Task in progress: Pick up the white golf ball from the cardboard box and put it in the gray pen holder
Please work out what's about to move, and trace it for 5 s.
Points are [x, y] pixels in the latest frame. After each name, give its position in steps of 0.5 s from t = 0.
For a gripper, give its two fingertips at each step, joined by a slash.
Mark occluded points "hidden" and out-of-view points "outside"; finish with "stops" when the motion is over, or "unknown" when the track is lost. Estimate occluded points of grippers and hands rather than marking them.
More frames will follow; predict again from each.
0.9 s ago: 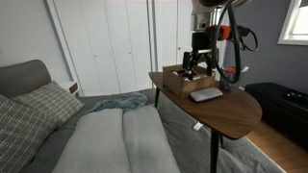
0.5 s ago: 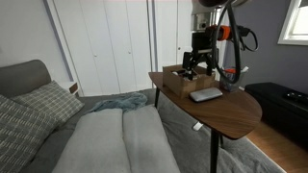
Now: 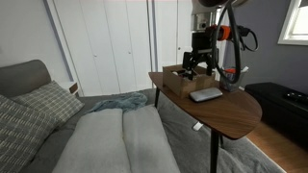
gripper: [208, 75]/[191, 79] [208, 75]/[191, 79] [206, 69]/[189, 72] [210, 47]/[194, 48] [210, 49]/[194, 50] [211, 54]/[200, 57] [205, 55]/[195, 57] [192, 60]/[185, 62] [186, 68]/[181, 71] [179, 70]/[175, 73] [177, 73]/[175, 76]

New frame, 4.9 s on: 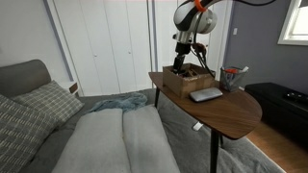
white golf ball: [175, 74] [175, 74] [175, 74] [175, 74] [184, 63] [195, 53] [209, 50] [235, 52] [237, 60] [237, 62] [236, 64]
gripper: [178, 72]/[175, 75] [176, 74]/[174, 76] [176, 75]/[173, 77] [175, 75]/[172, 77] [176, 67]/[173, 69] [198, 52]/[193, 54] [211, 51]/[205, 51] [237, 52]/[231, 54] [238, 60]/[232, 61] [238, 62]/[232, 63] [237, 65]/[231, 66]

